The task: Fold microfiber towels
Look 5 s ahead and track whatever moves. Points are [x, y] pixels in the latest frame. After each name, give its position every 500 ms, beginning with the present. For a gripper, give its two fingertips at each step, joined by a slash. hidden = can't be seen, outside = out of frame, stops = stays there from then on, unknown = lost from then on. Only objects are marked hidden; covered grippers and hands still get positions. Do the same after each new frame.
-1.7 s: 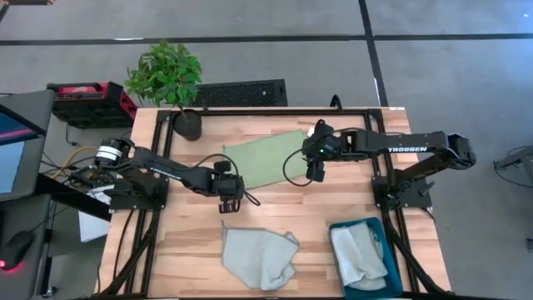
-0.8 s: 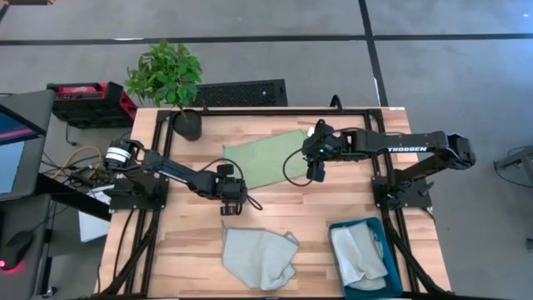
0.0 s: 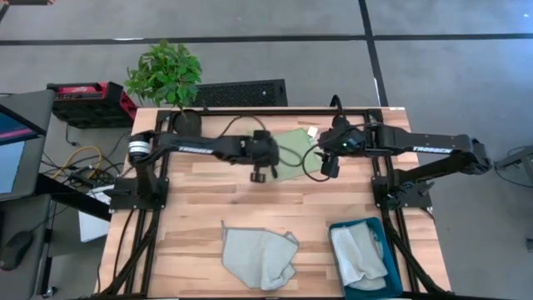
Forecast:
green microfiber towel: [281, 155] [288, 154] [291, 153] [291, 153] [291, 153] [291, 153] [291, 153] [291, 153] [297, 157] [309, 168] [328, 195]
robot's left gripper: [269, 158]/[269, 158] [302, 148]/[302, 148] [304, 147]/[303, 151] [290, 150]/[289, 157] [261, 146]/[261, 154] [247, 145]/[247, 154] [244, 148]/[244, 157] [244, 147]/[244, 156] [244, 147]/[244, 156] [245, 154]/[245, 163] [246, 157]/[246, 166]
robot's right gripper: [315, 153]/[318, 141] [320, 152]/[323, 139] [321, 152]/[324, 140] [327, 157]/[329, 144] [323, 174]/[321, 162] [304, 177]/[302, 165] [301, 177]/[299, 166] [302, 173]/[301, 163] [304, 170]/[304, 169] [320, 178]/[320, 178] [339, 202]/[339, 202]

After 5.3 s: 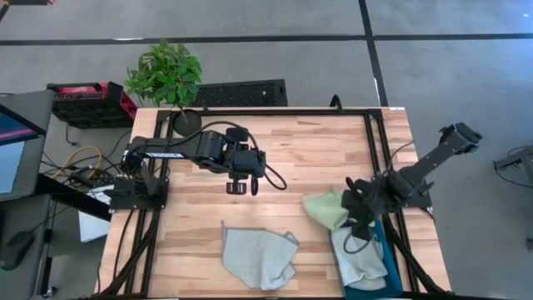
green microfiber towel: [333, 208] [340, 220] [344, 227] [350, 241] [353, 248] [356, 254] stops
robot's left gripper: [247, 157]/[247, 166] [247, 157]/[247, 166] [247, 157]/[247, 166] [247, 157]/[246, 166] [253, 169]/[252, 178] [254, 169]/[253, 178] [249, 169]/[248, 178] [230, 189]/[229, 197] [228, 198]/[228, 205] [220, 208]/[220, 215] [231, 219]/[230, 225]
robot's right gripper: [348, 216]/[348, 216] [358, 232]/[358, 231] [359, 241]/[359, 241] [362, 266]/[362, 266] [370, 280]/[370, 279] [371, 281]/[371, 276] [383, 290]/[385, 279] [351, 270]/[348, 259] [312, 228]/[313, 219] [299, 234]/[298, 226] [299, 241]/[298, 234]

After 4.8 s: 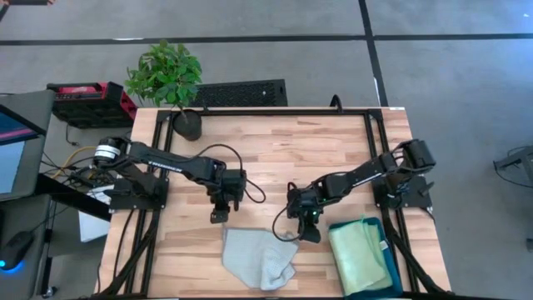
grey microfiber towel: [259, 257] [259, 257] [259, 257] [259, 257] [256, 254] [256, 243] [258, 232] [258, 232] [261, 223] [262, 201] [263, 194]
robot's left gripper: [228, 211]/[227, 217] [227, 224]/[226, 230] [231, 227]/[230, 232] [229, 231]/[229, 236] [228, 224]/[227, 224] [235, 203]/[235, 203] [248, 193]/[248, 193] [250, 191]/[250, 191] [255, 184]/[255, 184] [252, 164]/[252, 164] [250, 159]/[250, 159]
robot's right gripper: [299, 240]/[298, 233] [300, 240]/[298, 233] [301, 240]/[299, 232] [301, 239]/[300, 232] [301, 239]/[300, 232] [283, 227]/[280, 218] [266, 212]/[263, 203] [263, 207]/[261, 197] [265, 208]/[263, 199] [272, 219]/[270, 210] [276, 219]/[274, 210]

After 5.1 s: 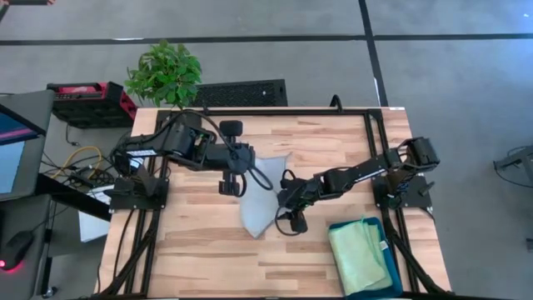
grey microfiber towel: [263, 193] [263, 193] [281, 184] [282, 172] [277, 148] [276, 140] [279, 159] [282, 167] [282, 170] [281, 167] [281, 163]
robot's left gripper: [248, 158]/[248, 158] [248, 159]/[248, 159] [247, 165]/[247, 165] [239, 154]/[239, 154] [237, 120]/[237, 120] [238, 126]/[238, 126] [240, 175]/[240, 175] [248, 197]/[248, 197] [245, 188]/[245, 188] [241, 169]/[241, 169] [237, 150]/[237, 150]
robot's right gripper: [277, 219]/[275, 210] [281, 210]/[280, 209] [301, 178]/[301, 177] [311, 161]/[311, 161] [319, 127]/[319, 127] [320, 124]/[320, 124] [327, 166]/[327, 166] [328, 188]/[328, 187] [325, 185]/[325, 184] [319, 166]/[319, 166] [313, 151]/[313, 151]

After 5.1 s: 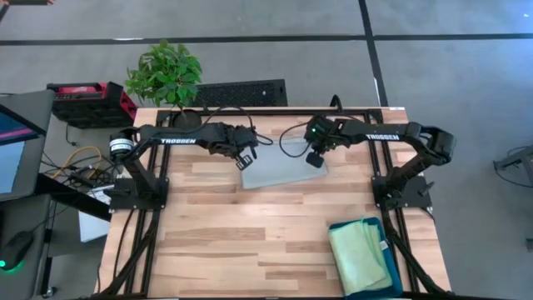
grey microfiber towel: [281, 162] [280, 161] [280, 161] [280, 161] [280, 161] [280, 161] [280, 160] [287, 158] [297, 156] stops
robot's left gripper: [237, 148]/[237, 148] [235, 142]/[235, 142] [233, 138]/[236, 143] [247, 179]/[246, 185] [249, 180]/[248, 186] [244, 181]/[244, 187] [241, 181]/[241, 184] [264, 164]/[264, 164] [301, 152]/[301, 152] [315, 149]/[315, 149] [317, 149]/[316, 153]
robot's right gripper: [312, 147]/[313, 147] [310, 145]/[312, 142] [307, 146]/[312, 138] [310, 145]/[315, 135] [309, 154]/[312, 143] [308, 156]/[311, 145] [309, 156]/[312, 145] [314, 152]/[316, 140] [317, 149]/[320, 138] [325, 145]/[328, 133] [325, 145]/[328, 133]

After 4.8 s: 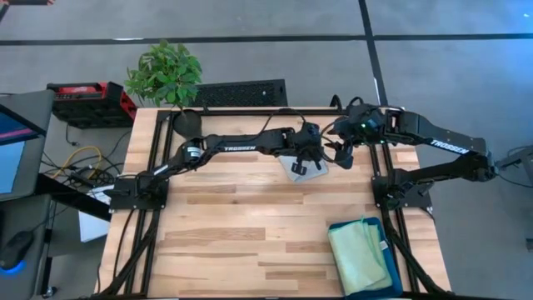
grey microfiber towel: [301, 156] [301, 156] [301, 156] [301, 156] [301, 156] [301, 157] [304, 158] [320, 182] [340, 212] [350, 234] [362, 248]
robot's left gripper: [316, 149]/[315, 150] [308, 152]/[307, 158] [277, 166]/[276, 172] [260, 157]/[260, 163] [254, 151]/[254, 158] [252, 150]/[252, 157] [253, 156]/[253, 163] [253, 163]/[253, 171] stops
robot's right gripper: [325, 145]/[328, 133] [328, 147]/[330, 135] [336, 166]/[336, 154] [319, 177]/[318, 166] [315, 180]/[313, 170] [316, 177]/[314, 168] [317, 173]/[317, 172] [331, 181]/[331, 181] [353, 215]/[353, 214] [370, 247]/[370, 246] [373, 279]/[373, 278]

